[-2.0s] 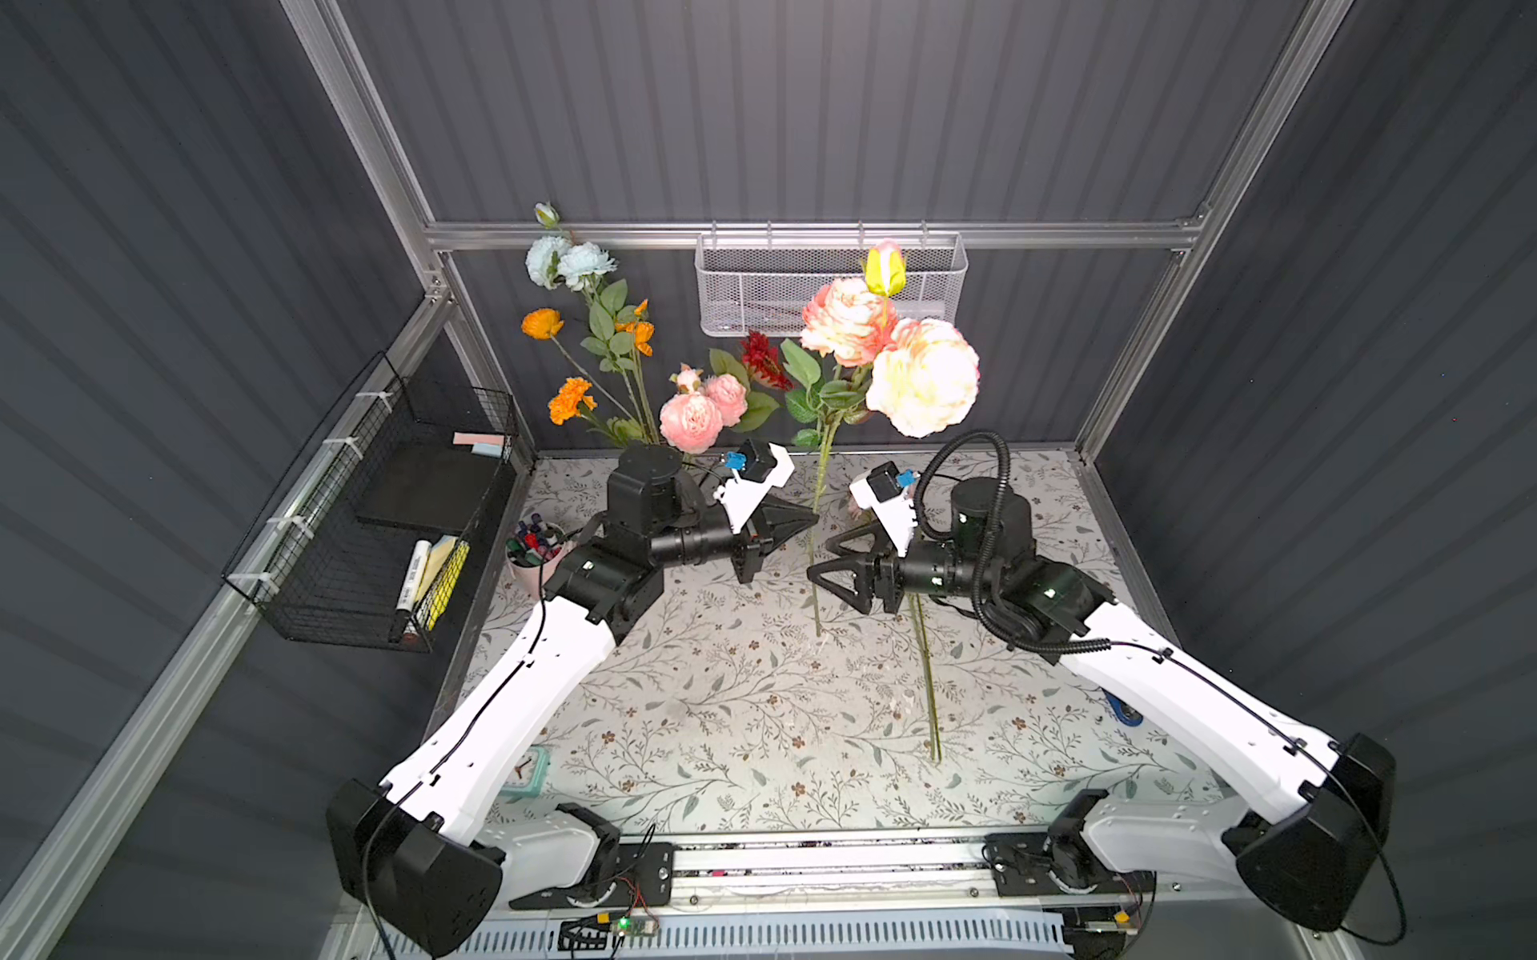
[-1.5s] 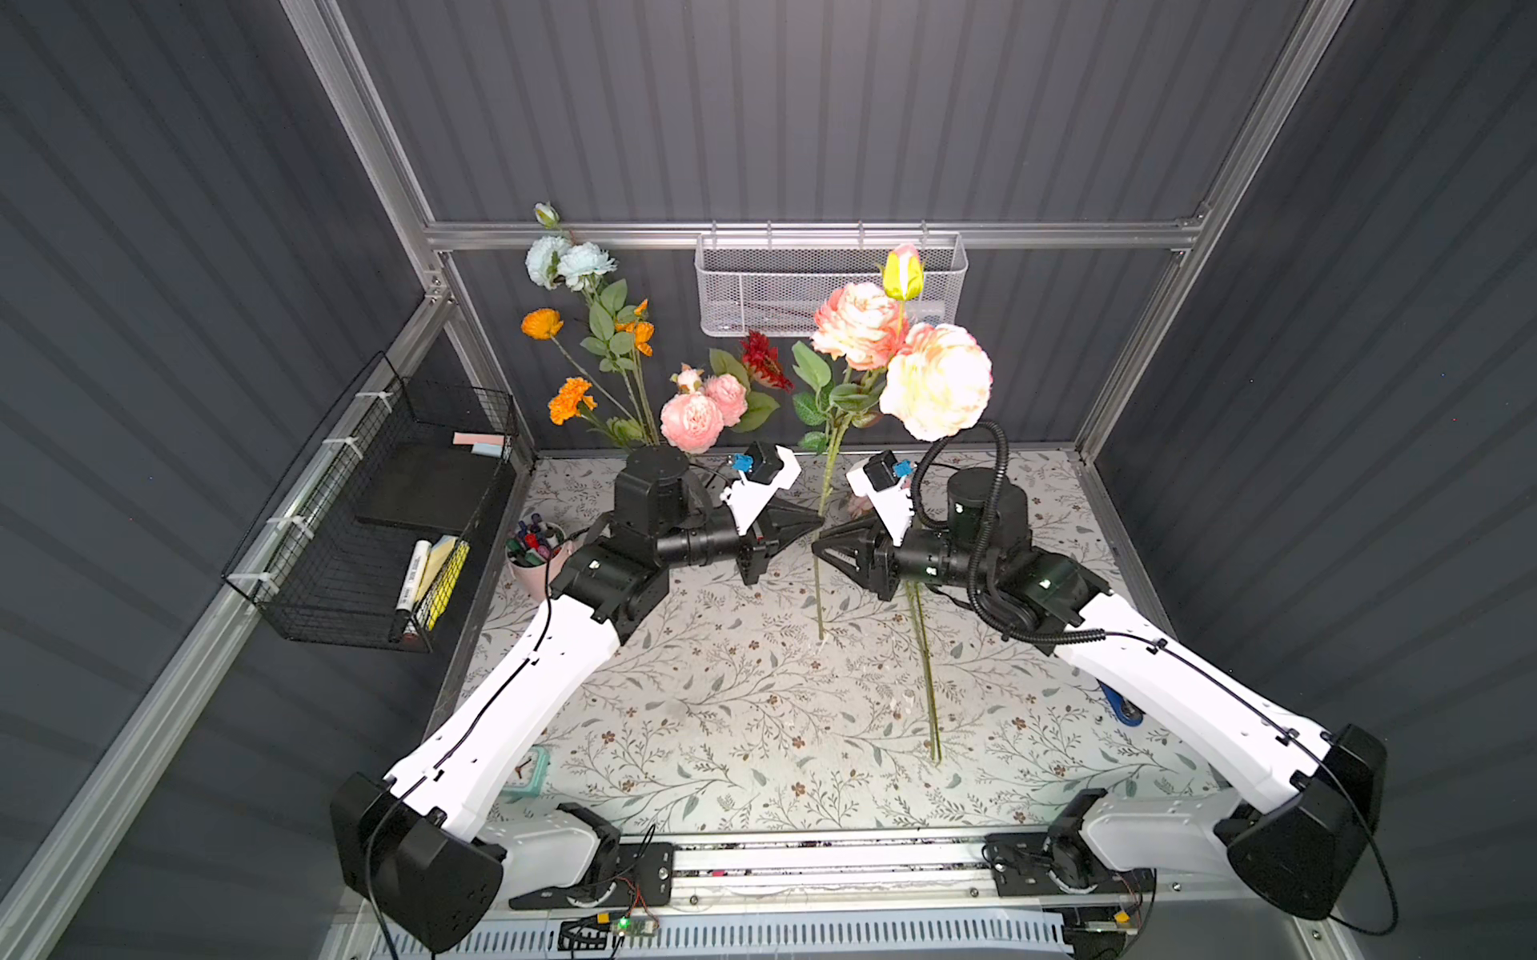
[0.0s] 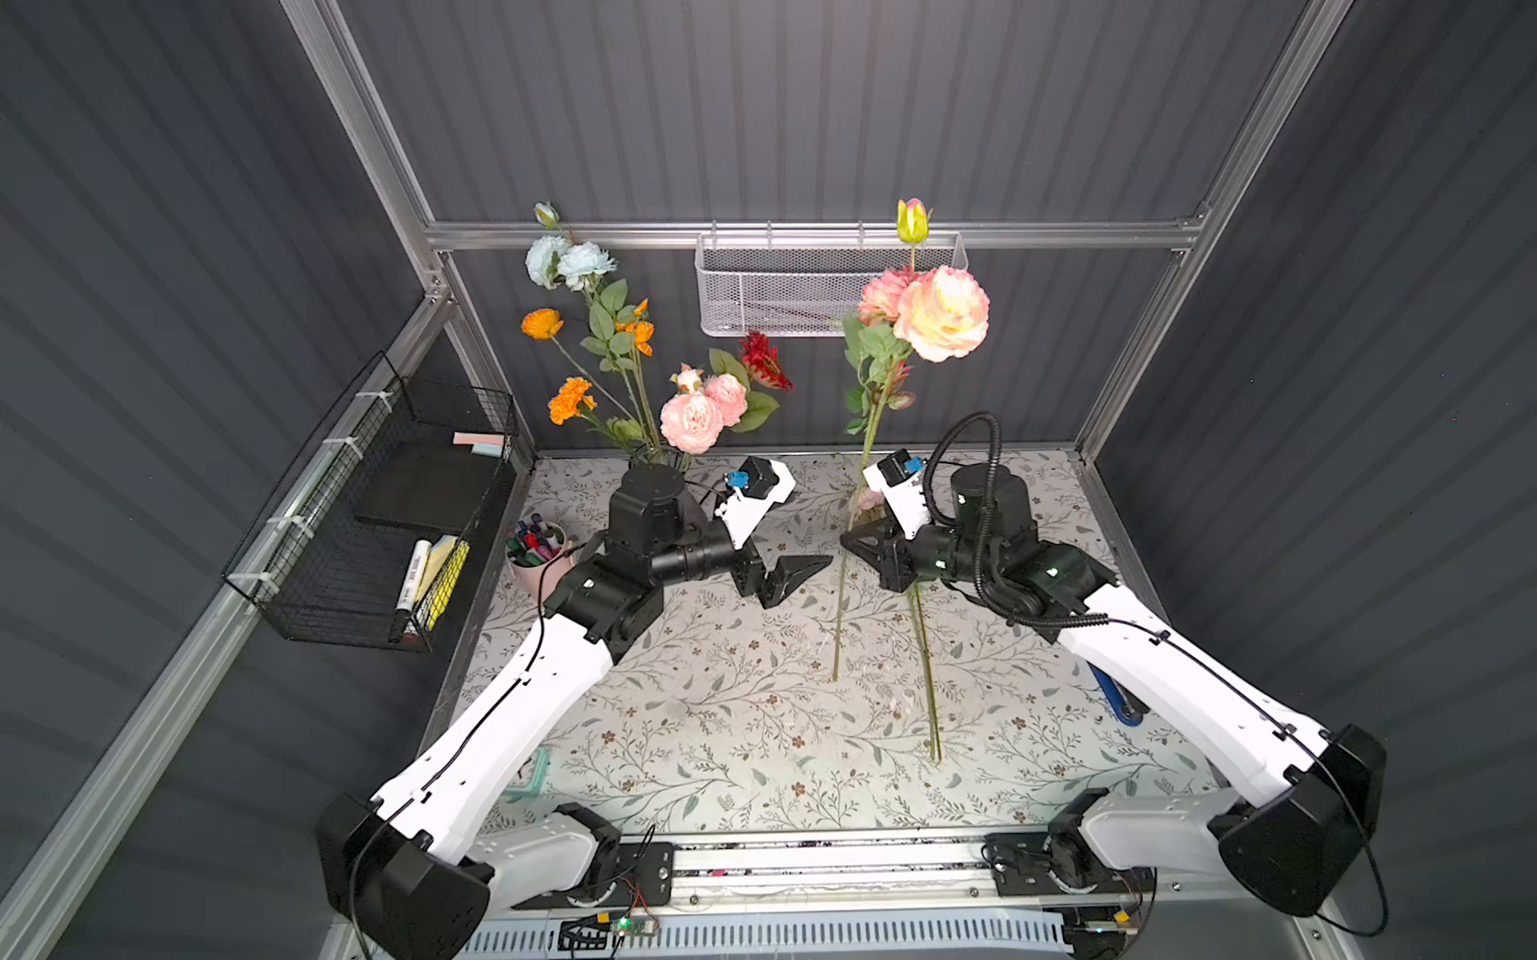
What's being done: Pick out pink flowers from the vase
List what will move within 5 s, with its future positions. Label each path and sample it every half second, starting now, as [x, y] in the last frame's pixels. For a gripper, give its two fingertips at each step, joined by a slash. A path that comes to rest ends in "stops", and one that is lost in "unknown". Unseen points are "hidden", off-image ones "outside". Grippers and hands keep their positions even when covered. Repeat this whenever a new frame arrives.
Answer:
peach-pink rose stem with leaves: [896, 389] [927, 495] [956, 557] [947, 586] stops
robot's left gripper: [797, 492]/[830, 555] [770, 523]/[808, 580] [765, 521]/[805, 577] [766, 522]/[806, 578] [769, 524]/[808, 579] [766, 523]/[806, 578] [735, 513]/[783, 565] [643, 505]/[687, 533] [665, 476]/[679, 489] [666, 455]/[679, 467] [670, 446]/[684, 458]
robot's right gripper: [842, 538]/[843, 537] [928, 583]/[929, 583] [954, 629]/[955, 629] [953, 649]/[955, 649] [944, 643]/[950, 643] [939, 629]/[960, 629] [888, 576]/[933, 568] [814, 590]/[847, 566] [807, 589]/[837, 564] stops

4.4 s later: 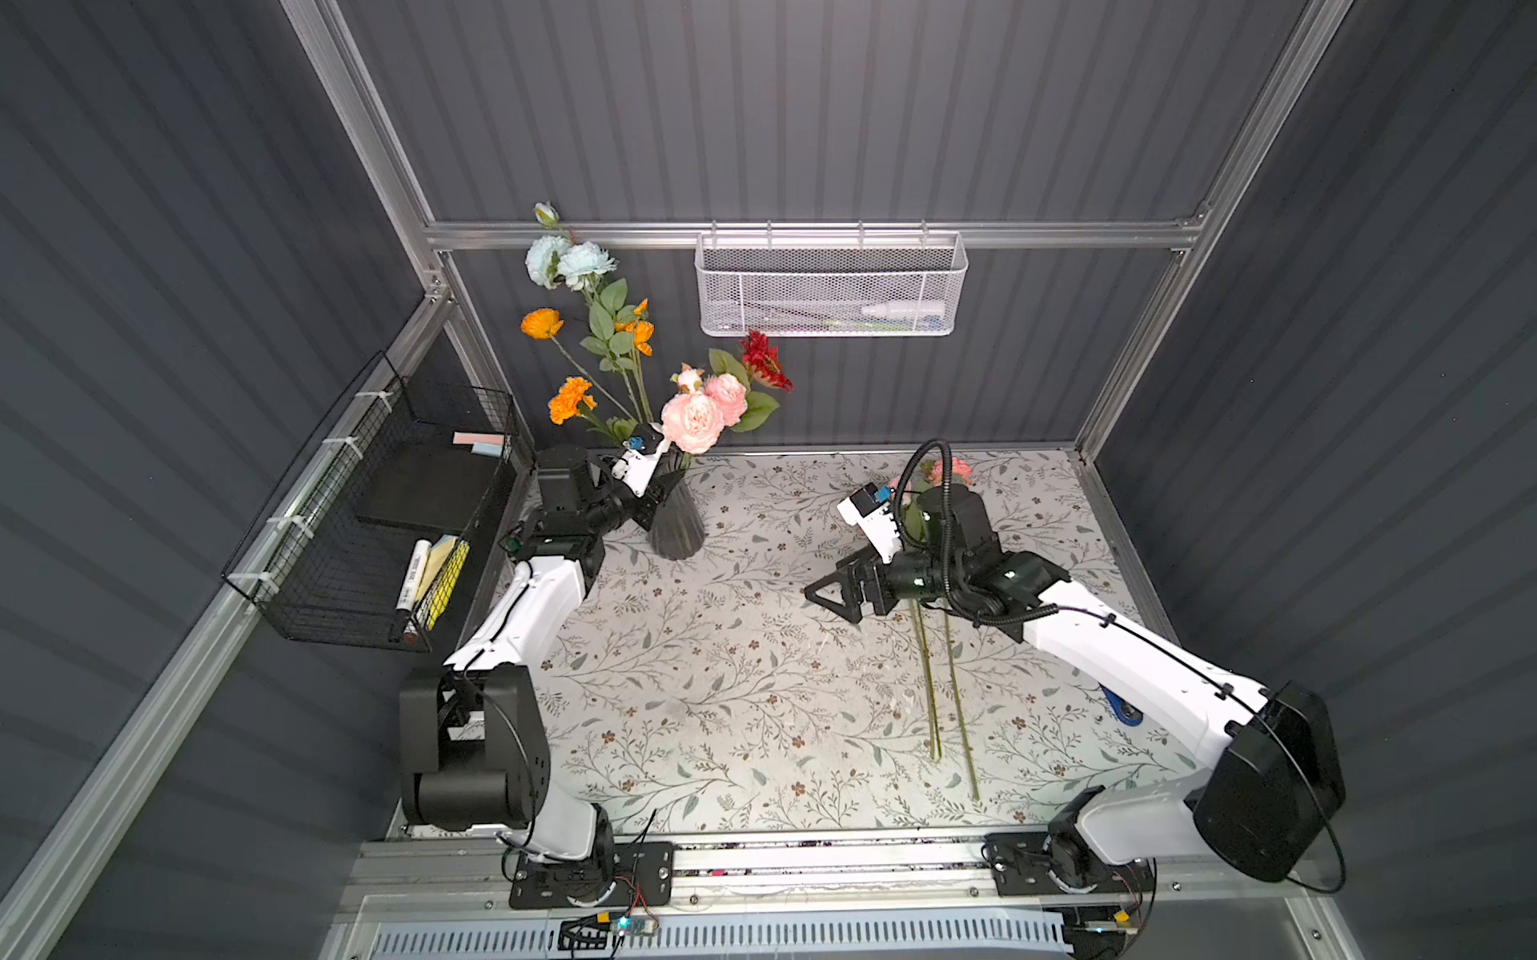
pale pink peony stem: [694, 439] [694, 439] [694, 437] [694, 435] [697, 438] [698, 433] [691, 422] [680, 403] [644, 345] [606, 294] [638, 324]
robot's left gripper: [665, 455]/[679, 468] [669, 447]/[684, 460] [677, 447]/[683, 453] [678, 448]/[684, 454] [676, 443]/[688, 456] [680, 441]/[684, 445] [681, 441]/[682, 443] [676, 420]/[677, 421] [654, 370]/[656, 371] [620, 309]/[622, 310] [677, 386]/[678, 387]
robot's right gripper: [805, 591]/[835, 567] [803, 591]/[833, 567] [802, 592]/[832, 569] [800, 594]/[830, 570] [800, 595]/[829, 572] [801, 598]/[830, 575] [801, 598]/[830, 575] [800, 595]/[829, 571] [798, 582]/[826, 556] [791, 563]/[818, 532] [768, 529]/[790, 486]

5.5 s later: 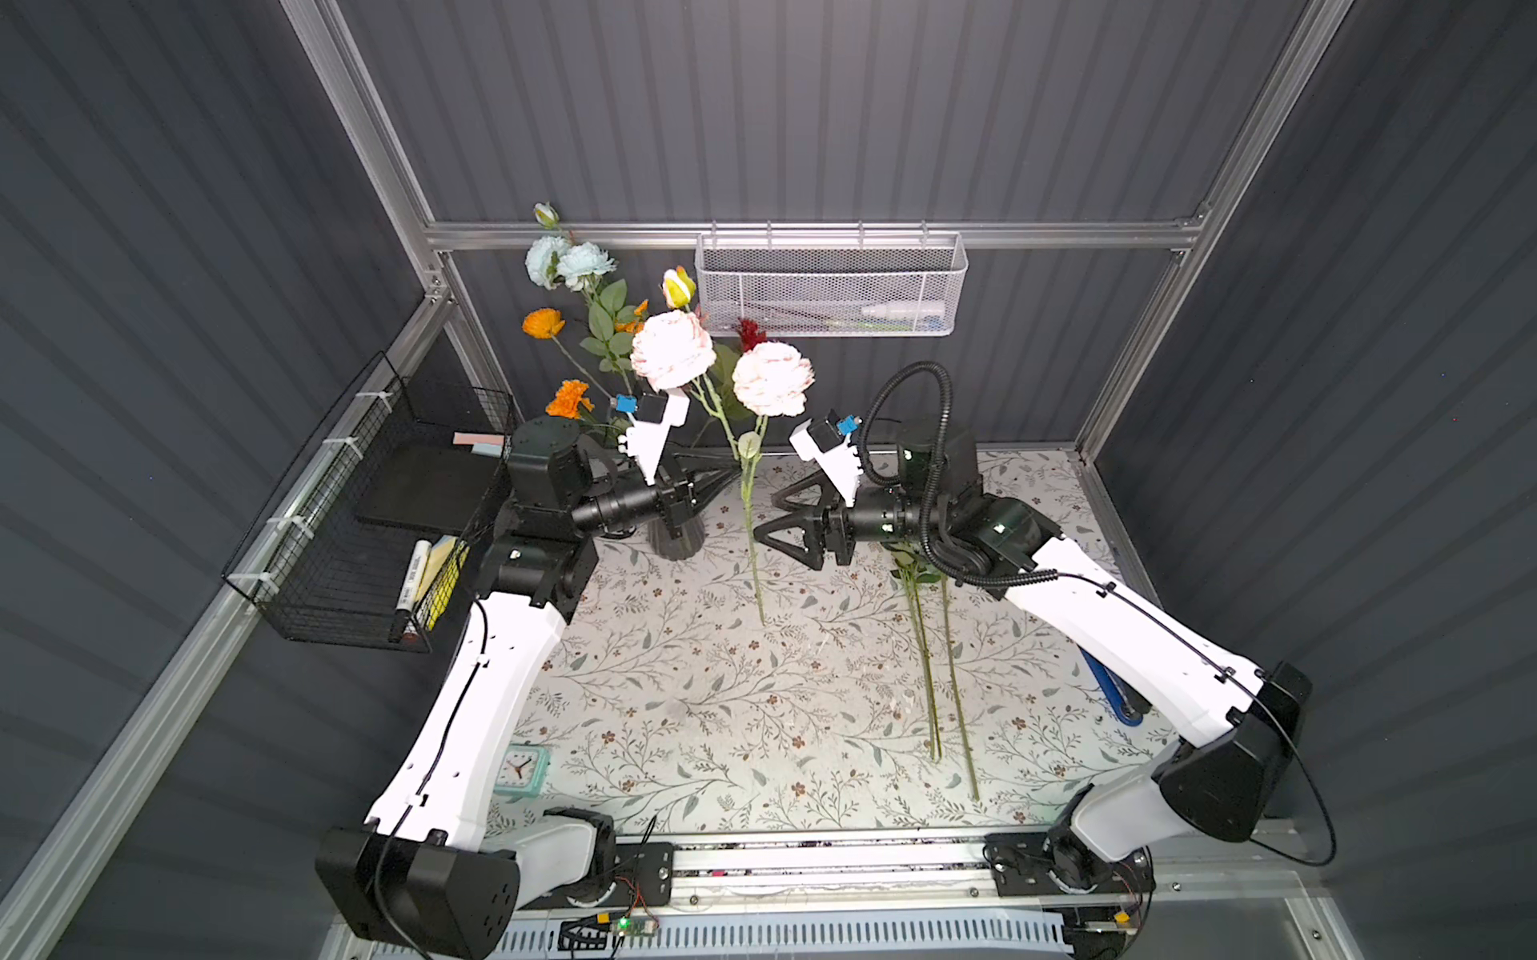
pale pink peony stem: [730, 418] [732, 420] [734, 423] [738, 422] [744, 427] [818, 431] [918, 446] [955, 497] [956, 539] [954, 555] [949, 563]
robot's left gripper: [742, 466]/[743, 467] [744, 468]/[745, 470] [746, 472]/[747, 474] [747, 471]/[747, 472] [723, 455]/[758, 510] [715, 463]/[754, 514] [711, 467]/[752, 517] [709, 466]/[751, 515] [709, 471]/[751, 519] stops
robot's right gripper: [755, 534]/[771, 501] [743, 533]/[757, 507] [741, 516]/[748, 503] [741, 510]/[742, 508] [746, 512]/[747, 511] [809, 505]/[810, 503] [920, 523]/[922, 521] [953, 557]/[955, 557] [957, 593]/[959, 593] stops

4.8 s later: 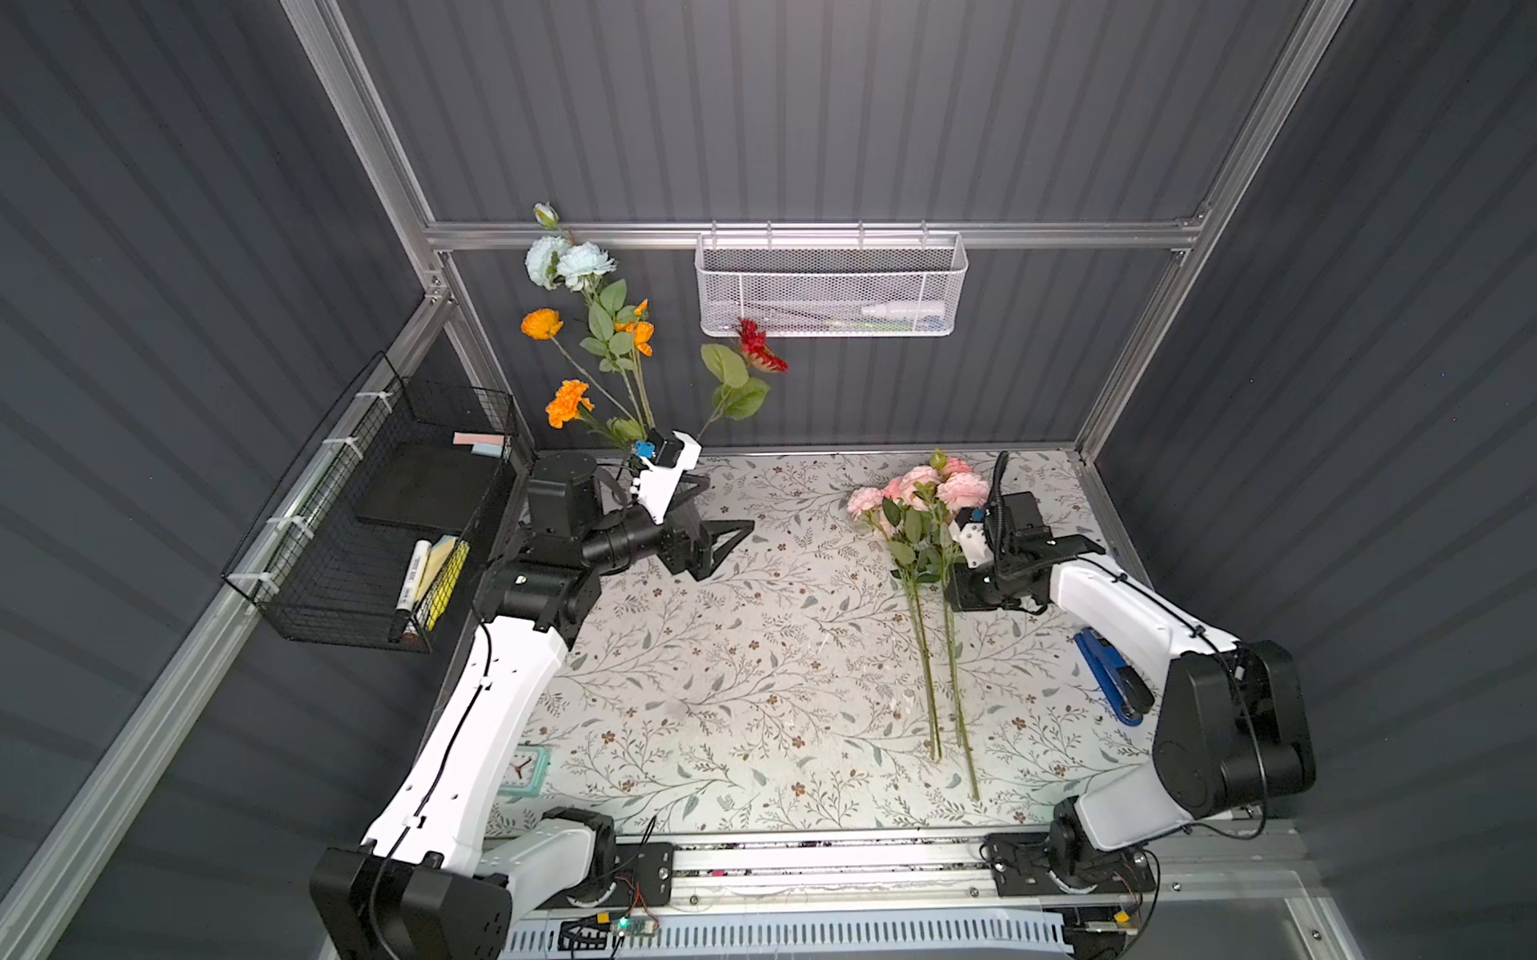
pale pink peony stem: [951, 559] [949, 566] [949, 569] [951, 571] [965, 595] [992, 612] stops
robot's left gripper: [712, 479]/[752, 524] [714, 481]/[754, 525] [715, 480]/[755, 524] [713, 485]/[754, 528] [624, 561]/[685, 565] [598, 587]/[656, 580] [594, 565]/[650, 562] [597, 559]/[653, 557] [593, 557]/[649, 554] [583, 559]/[639, 551] [577, 563]/[633, 552]
robot's right gripper: [947, 594]/[949, 594] [944, 600]/[946, 600] [941, 602]/[950, 602] [934, 598]/[968, 597] [950, 595]/[1006, 596] [1001, 580]/[1061, 593] [989, 581]/[1045, 587] [987, 574]/[1044, 579] [987, 574]/[1043, 579] [1000, 579]/[1058, 588] [985, 564]/[1041, 567]

